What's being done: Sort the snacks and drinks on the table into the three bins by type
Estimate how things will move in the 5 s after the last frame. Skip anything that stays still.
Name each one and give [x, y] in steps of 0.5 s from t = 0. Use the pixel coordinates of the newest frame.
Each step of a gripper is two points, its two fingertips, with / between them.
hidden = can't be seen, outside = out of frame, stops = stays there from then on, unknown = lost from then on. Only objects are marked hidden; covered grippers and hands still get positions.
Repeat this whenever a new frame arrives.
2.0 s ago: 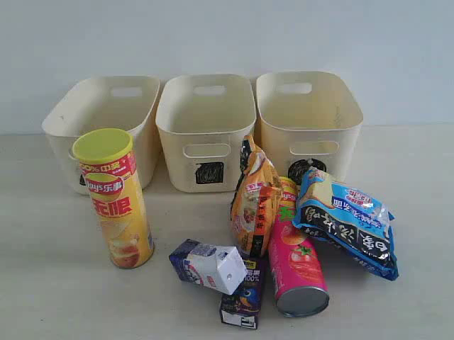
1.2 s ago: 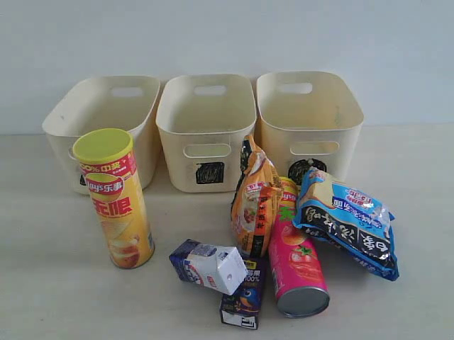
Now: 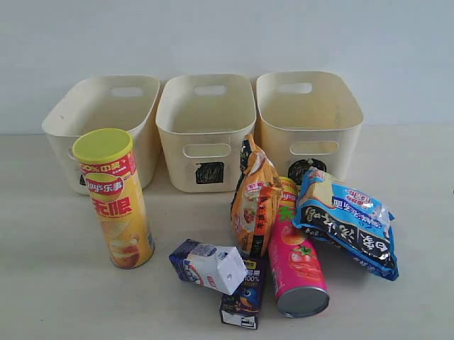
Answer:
pink chip can: [293, 246] [293, 246] [293, 246] [293, 246] [293, 246] [293, 246] [293, 246] [293, 246] [293, 246] [293, 246] [285, 231]
robot's right gripper: outside [427, 222]/[427, 222] [419, 223]/[419, 223] [399, 246]/[399, 246] [393, 231]/[393, 231] [336, 265]/[354, 237] [342, 281]/[371, 221] [347, 283]/[375, 226] [342, 270]/[376, 220] [339, 268]/[369, 218] [326, 254]/[354, 209]

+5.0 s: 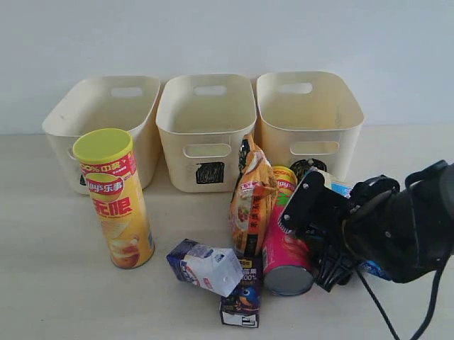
blue noodle packet: [349, 223] [350, 222] [352, 211] [361, 193] [373, 181] [390, 136] [336, 65] [320, 57] [308, 70] [286, 108] [282, 117]
orange noodle packet: [253, 198] [258, 198] [266, 201] [274, 203] [283, 208] stops
pink chip can: [285, 231] [290, 231] [301, 231] [318, 229] [334, 228] stops
robot's right gripper: [326, 254]/[354, 209] [349, 230]/[357, 215] [352, 218]/[361, 203] [360, 205]/[371, 190] [373, 193]/[385, 178] [384, 147]/[401, 133] [331, 70]/[350, 61] [317, 41]/[332, 39] [299, 78]/[311, 77] [290, 82]/[330, 80] [300, 40]/[307, 39]

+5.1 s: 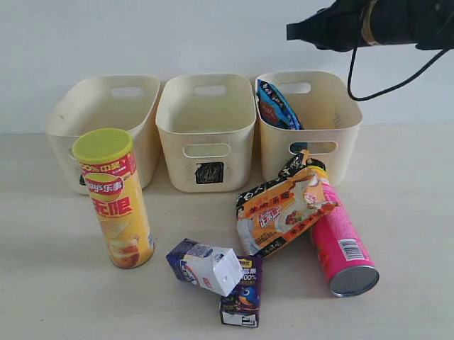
orange noodle packet: [283, 208] [283, 208] [283, 208] [283, 208] [283, 208] [283, 208] [280, 210] [267, 221] [264, 223] stops
pink chip can: [334, 228] [334, 228] [334, 228] [334, 228] [334, 228] [334, 228] [337, 228] [349, 229] [358, 229] stops
robot's right gripper: [305, 30]/[306, 30] [368, 17]/[368, 17] outside [421, 146]/[421, 146] [331, 201]/[332, 199] [285, 201]/[342, 196] [270, 203]/[317, 205] [250, 205]/[296, 205] [268, 251]/[287, 221] [248, 242]/[295, 223] [254, 235]/[301, 220]

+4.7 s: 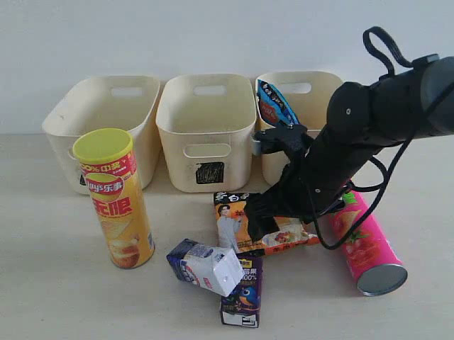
orange noodle packet: [262, 223] [262, 221] [256, 217] [252, 211] [250, 199] [246, 166] [259, 102] [304, 35] [322, 47] [314, 77] [323, 112]
pink chip can: [358, 229] [358, 229] [358, 229] [358, 229] [358, 229] [358, 229] [358, 229] [358, 229] [358, 229] [358, 229] [369, 228]
purple juice box: [241, 292] [241, 292] [241, 292] [243, 297] [244, 302] stops
robot's right gripper: [250, 237]/[297, 221] [255, 241]/[300, 227] [254, 244]/[296, 231] [267, 224]/[285, 217] [277, 205]/[279, 204] [282, 173]/[284, 173] [278, 72]/[279, 72] [346, 12]/[347, 12] [352, 55]/[353, 55] [333, 65]/[344, 64] [322, 64]/[355, 63]

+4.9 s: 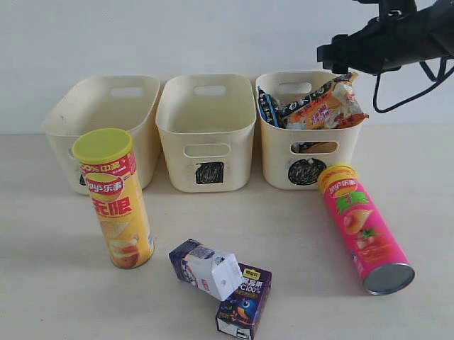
pink chip can: [365, 229] [389, 227] [413, 224] [427, 223] [414, 225] [389, 227] [380, 231] [383, 214] [352, 172] [252, 111] [156, 68]
robot's right gripper: [323, 63]/[357, 61] [330, 62]/[344, 60] [414, 103]/[414, 103] outside [448, 171]/outside [369, 204]/[417, 196] [347, 223]/[381, 217] [356, 212]/[389, 204] [330, 158]/[360, 152] [214, 113]/[249, 101] [129, 71]/[172, 44]

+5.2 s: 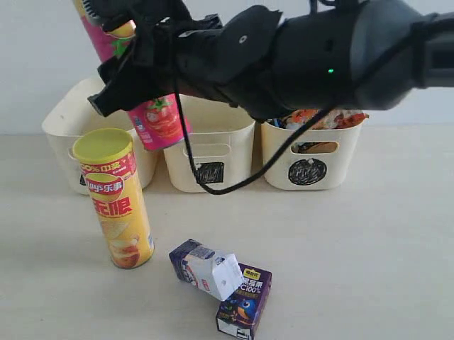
pink chip can: [132, 65] [106, 47] [87, 57] [95, 67] [103, 77] [111, 89] [114, 112] [116, 125] stops
robot's right gripper: [107, 75]/[149, 46] [76, 44]/[116, 17] [61, 42]/[102, 23] [68, 50]/[108, 36] [87, 49]/[126, 40] [82, 49]/[133, 37] [70, 41]/[71, 41] [77, 99]/[77, 99] [61, 101]/[62, 101] [92, 139]/[93, 139] [125, 141]/[125, 141]

